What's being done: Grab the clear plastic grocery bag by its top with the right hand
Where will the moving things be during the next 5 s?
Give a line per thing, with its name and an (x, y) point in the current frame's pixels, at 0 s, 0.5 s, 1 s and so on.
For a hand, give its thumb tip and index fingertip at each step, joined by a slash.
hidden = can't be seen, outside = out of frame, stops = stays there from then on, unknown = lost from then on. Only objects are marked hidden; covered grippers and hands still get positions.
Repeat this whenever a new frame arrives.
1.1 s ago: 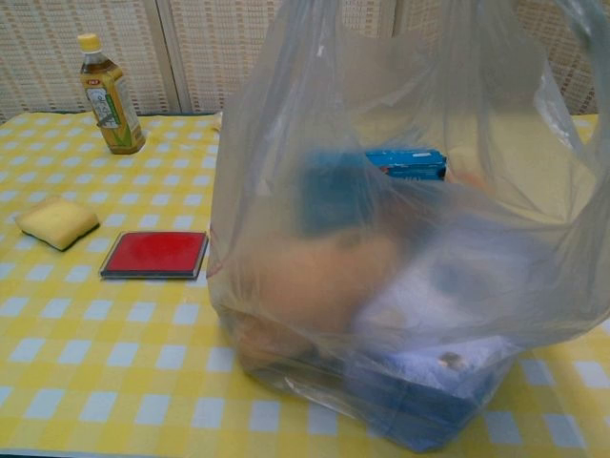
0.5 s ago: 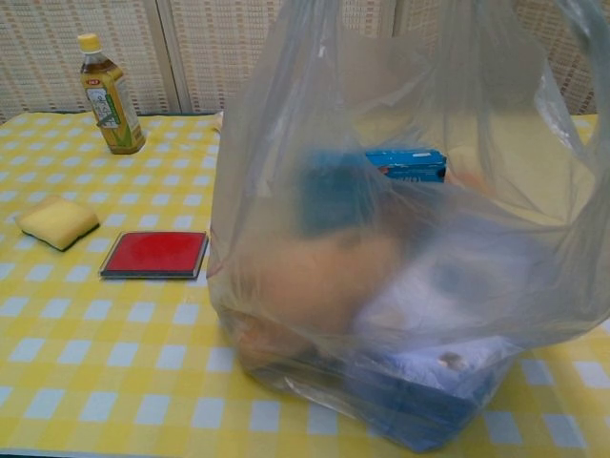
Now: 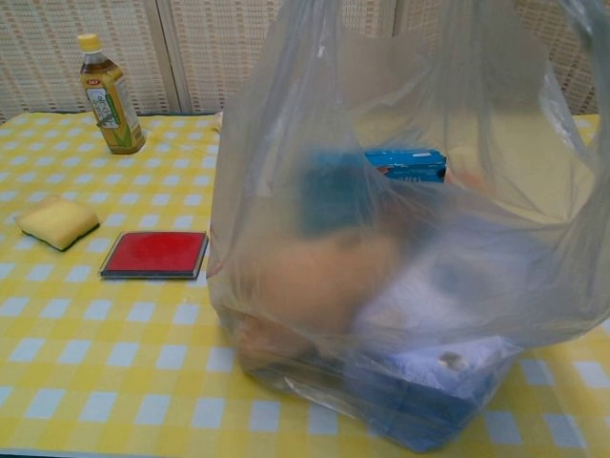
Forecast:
clear plastic grocery bag: (400, 219) (400, 219) (400, 219) (400, 219) (402, 221) (406, 226) (408, 234) (389, 235) (377, 234) (362, 229) (371, 226)
right black robot hand: outside outside outside (608, 40)/(508, 0) (574, 42)/(421, 0) (491, 47)/(337, 0) (417, 52)/(277, 1) (316, 60)/(221, 0) (262, 2)/(198, 0) (214, 0)/(126, 0) (250, 0)/(196, 0)

